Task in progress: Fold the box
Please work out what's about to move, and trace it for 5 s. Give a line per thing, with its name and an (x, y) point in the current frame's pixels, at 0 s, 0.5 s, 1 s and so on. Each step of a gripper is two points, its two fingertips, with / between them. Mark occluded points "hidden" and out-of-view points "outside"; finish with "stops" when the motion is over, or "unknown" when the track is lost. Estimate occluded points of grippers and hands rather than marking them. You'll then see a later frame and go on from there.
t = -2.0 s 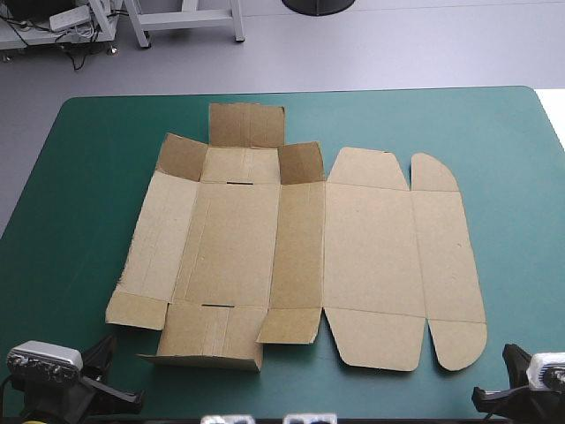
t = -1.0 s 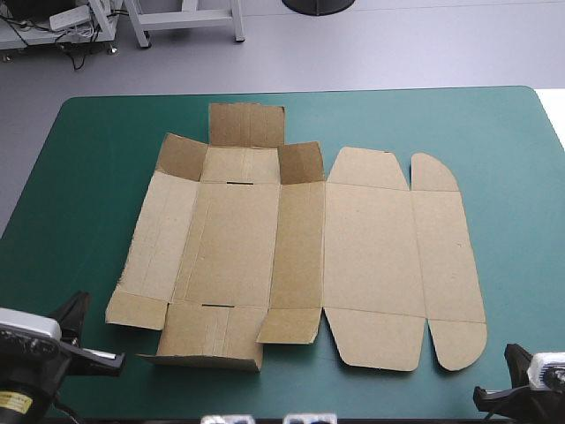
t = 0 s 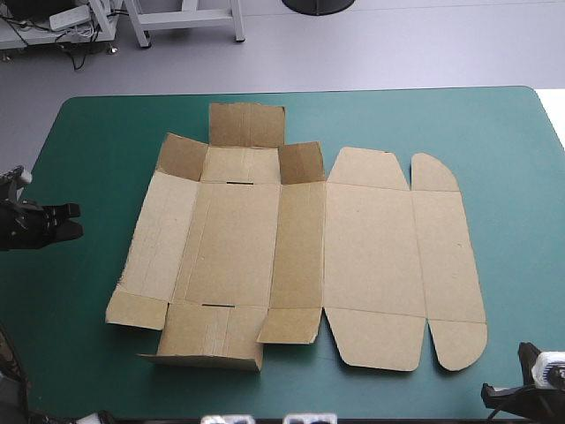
brown cardboard box: (302, 246) (302, 246) (302, 246) (302, 246) (304, 246) (307, 246) (306, 247) (315, 247) (296, 269) (305, 276) (314, 274)
left gripper: (80, 228)/(82, 232) (96, 234)/(100, 235) (111, 240)/(117, 237) (129, 261)/(139, 254) (149, 269)/(162, 257) (159, 271)/(168, 263) (159, 251)/(166, 247) (181, 204)/(187, 202) (206, 183)/(209, 186) (241, 176)/(241, 181) (251, 173)/(251, 178)
right gripper: (521, 344)/(528, 343) (524, 344)/(531, 343) (526, 344)/(533, 343) (527, 344)/(534, 343) (527, 344)/(534, 343) (527, 344)/(534, 343) (527, 343)/(534, 341) (522, 344)/(529, 342) (521, 344)/(528, 343) (517, 342)/(524, 340) (528, 316)/(536, 313)

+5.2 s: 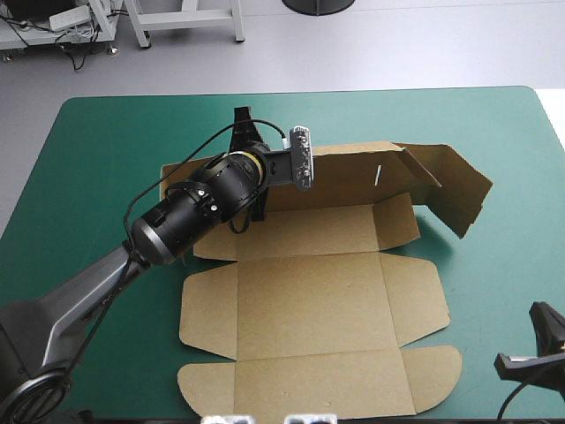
brown cardboard box: (316, 273) (318, 276) (319, 276) (320, 276) (320, 276) (321, 279) (324, 285) (330, 288) (327, 288) (319, 289) (312, 290)
left gripper: (253, 172)/(253, 178) (256, 180)/(256, 185) (259, 182)/(259, 187) (259, 181)/(259, 187) (259, 181)/(259, 186) (261, 181)/(261, 187) (267, 181)/(268, 187) (274, 179)/(276, 185) stops
right gripper: (533, 305)/(542, 302) (535, 151)/(545, 148) (450, 61)/(455, 58) (424, 91)/(427, 87) (421, 126)/(425, 121) (427, 152)/(430, 146) (435, 173)/(439, 168) (446, 176)/(449, 170) (454, 184)/(456, 178) (447, 214)/(448, 208) (437, 228)/(437, 223)

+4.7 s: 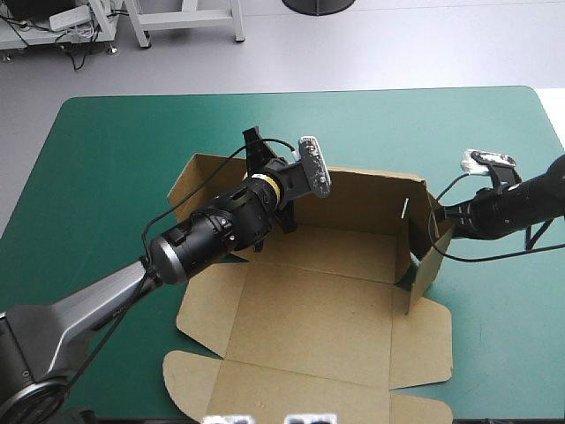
right gripper: (441, 232)/(442, 227) (432, 225)/(433, 220) (431, 226)/(432, 220) (427, 241)/(427, 236) (427, 241)/(427, 235) (431, 250)/(430, 242) (431, 259)/(429, 252) (428, 263)/(425, 256) (416, 252)/(414, 245) (410, 252)/(407, 244) (399, 236)/(396, 228)

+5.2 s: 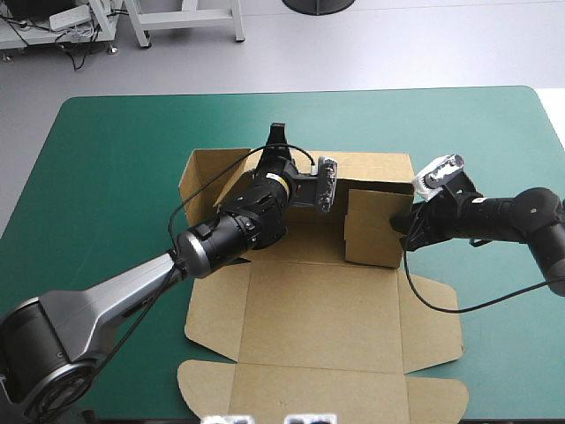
brown cardboard box: (316, 283) (320, 282) (323, 282) (326, 284) (329, 286) (329, 284) (326, 275) (321, 269) (320, 266) stops
left gripper: (278, 170)/(277, 175) (279, 170)/(279, 175) (279, 170)/(279, 176) (249, 162)/(261, 180) (220, 153)/(242, 184) (165, 150)/(189, 180) (74, 155)/(83, 164) (52, 186)/(59, 190) (78, 231)/(85, 234) (91, 247)/(98, 251) (99, 256)/(106, 259)
right gripper: (393, 227)/(390, 219) (398, 218)/(404, 220) (403, 209)/(417, 221) (401, 209)/(415, 219) (399, 209)/(414, 218) (399, 202)/(412, 210) (400, 187)/(410, 192) (386, 174)/(396, 178) (369, 166)/(378, 168) (360, 174)/(369, 174) (354, 186)/(363, 186)

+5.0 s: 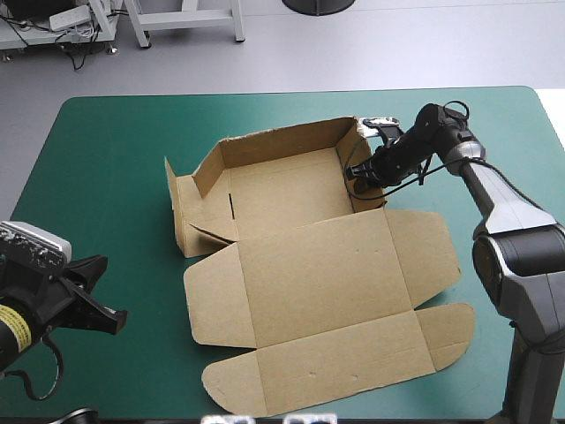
brown cardboard box: (318, 262) (316, 259) (315, 259) (320, 258) (335, 238) (363, 196) (396, 187) (428, 221) (456, 231) (442, 222) (389, 200)
left gripper: (100, 256)/(107, 260) (99, 255)/(106, 259) (98, 254)/(105, 258) (93, 250)/(100, 253) (74, 226)/(81, 229) (77, 195)/(85, 198) (149, 157)/(158, 161) (280, 109)/(288, 114) (284, 88)/(292, 93) (226, 65)/(233, 69) (157, 74)/(160, 78)
right gripper: (354, 186)/(363, 186) (354, 166)/(363, 167) (354, 151)/(363, 152) (353, 154)/(363, 154) (369, 126)/(380, 127) (430, 74)/(443, 78) (506, 69)/(518, 76) (560, 129)/(563, 137) (563, 143)/(563, 151) (536, 132)/(543, 138) (489, 98)/(503, 103)

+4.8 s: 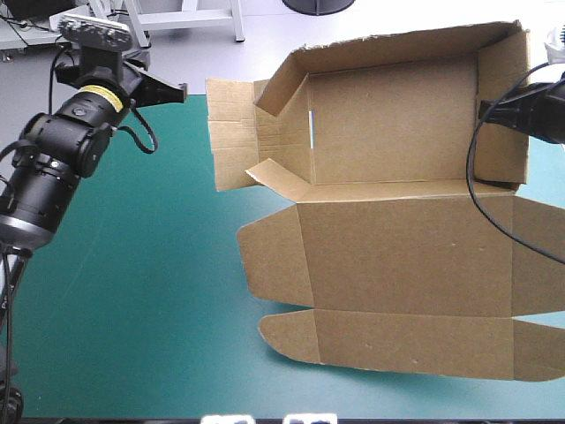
brown cardboard box: (401, 202) (375, 198) (369, 189) (360, 183) (364, 185) (370, 191) (372, 191) (377, 193) (380, 192) (373, 184) (365, 177)
left gripper: (142, 51)/(148, 54) (174, 102)/(175, 108) (192, 119)/(192, 124) (221, 117)/(221, 122) (244, 117)/(244, 123) (245, 116)/(245, 121) (250, 115)/(250, 121) (261, 116)/(261, 123) (265, 117)/(265, 124) (264, 114)/(264, 121) (262, 113)/(262, 120)
right gripper: (497, 104)/(512, 109) (479, 90)/(493, 96) (475, 80)/(489, 88) (463, 71)/(477, 79) (460, 75)/(473, 83) (457, 78)/(471, 86) (458, 78)/(472, 86) (459, 78)/(473, 86) (461, 78)/(474, 86) (459, 75)/(471, 83) (454, 73)/(466, 81)

